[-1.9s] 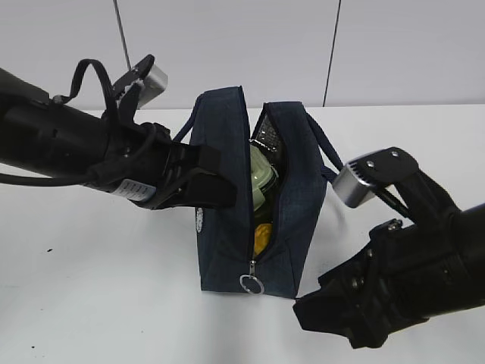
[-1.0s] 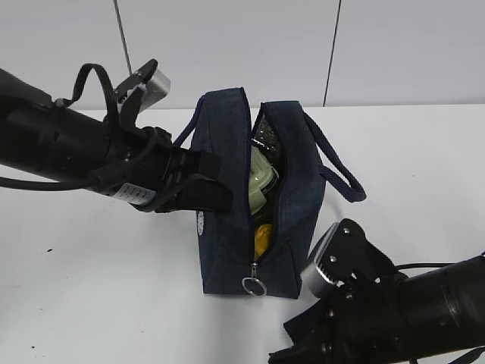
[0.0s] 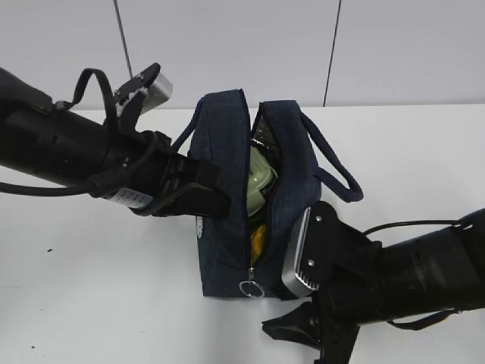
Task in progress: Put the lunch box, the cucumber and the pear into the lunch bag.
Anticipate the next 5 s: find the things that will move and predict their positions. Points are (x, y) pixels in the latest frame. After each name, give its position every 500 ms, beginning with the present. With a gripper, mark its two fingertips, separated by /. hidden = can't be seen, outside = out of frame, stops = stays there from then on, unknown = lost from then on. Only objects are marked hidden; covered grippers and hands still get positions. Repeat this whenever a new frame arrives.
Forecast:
navy lunch bag: (256, 195) (257, 195) (257, 196) (256, 196) (255, 197) (254, 199) (252, 202) stops
robot's left gripper: (228, 208)/(228, 208) (229, 211)/(229, 211) (229, 211)/(229, 211) (229, 211)/(229, 211) (230, 213)/(230, 213) (230, 215)/(230, 215) (230, 220)/(231, 220) (230, 223)/(232, 223) (230, 227)/(232, 227) (228, 231)/(233, 231) (227, 235)/(237, 235)
robot's right gripper: (267, 333)/(274, 298) (262, 326)/(268, 294) (245, 320)/(251, 291) (244, 306)/(245, 302) (242, 312)/(242, 312) (237, 324)/(237, 324) (243, 308)/(243, 307) (259, 292)/(259, 291) (270, 270)/(270, 270) (259, 230)/(260, 230) (248, 185)/(249, 185)

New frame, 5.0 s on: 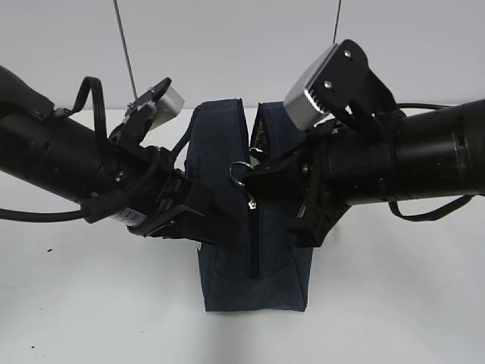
robot's left gripper: (227, 235)/(237, 235) (225, 238)/(229, 238) (223, 241)/(224, 241) (216, 250)/(216, 250) (214, 254)/(215, 255) (210, 266)/(210, 266) (209, 265)/(212, 266) (210, 267)/(228, 267) (206, 221)/(223, 219) (190, 126)/(213, 119) (198, 130)/(217, 121)
robot's right gripper: (248, 185)/(249, 185) (247, 167)/(247, 166) (253, 152)/(253, 151) (247, 122)/(247, 122) (260, 99)/(260, 98) (253, 85)/(253, 85) (253, 94)/(253, 93) stops

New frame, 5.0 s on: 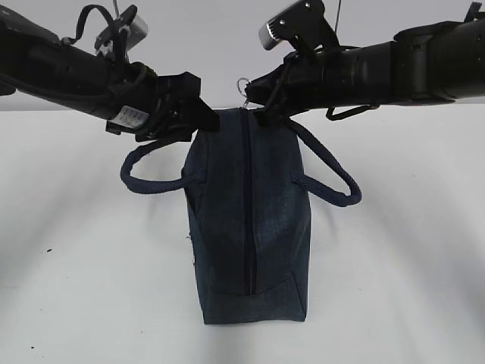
navy lunch bag: (249, 213) (251, 213) (253, 213) (256, 212) (260, 202) (260, 194) (260, 188) (264, 178) (261, 178) (255, 194) (244, 196)
robot's left gripper: (198, 133)/(217, 124) (213, 133)/(215, 132) (226, 124)/(227, 124) (231, 127)/(232, 127) (240, 114)/(240, 114) (243, 94)/(244, 94) (247, 80)/(248, 79) (259, 56)/(260, 55) (253, 75)/(254, 74) (253, 126)/(261, 118) (227, 113)/(247, 102)
robot's right gripper: (252, 94)/(253, 94) (258, 93)/(258, 93) (273, 88)/(274, 88) (281, 100)/(281, 100) (278, 105)/(278, 105) (279, 111)/(279, 111) (287, 118)/(287, 118) (315, 135)/(315, 135) (315, 124)/(316, 124) (307, 88)/(318, 87) (324, 78)/(342, 77)

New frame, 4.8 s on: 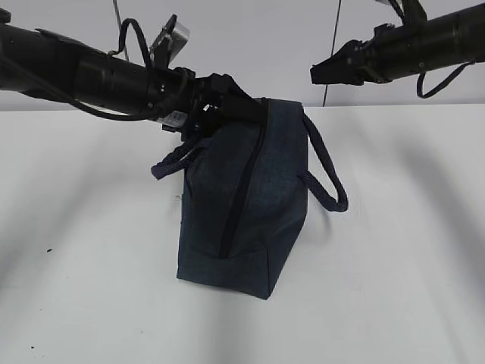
robot's left gripper: (240, 129)/(261, 116) (179, 73)/(201, 65) (98, 46)/(129, 43) outside/(32, 50) outside outside outside stops
robot's right gripper: (315, 77)/(331, 76) (355, 87)/(376, 85) (406, 82)/(436, 83) (472, 15)/outside outside outside outside stops

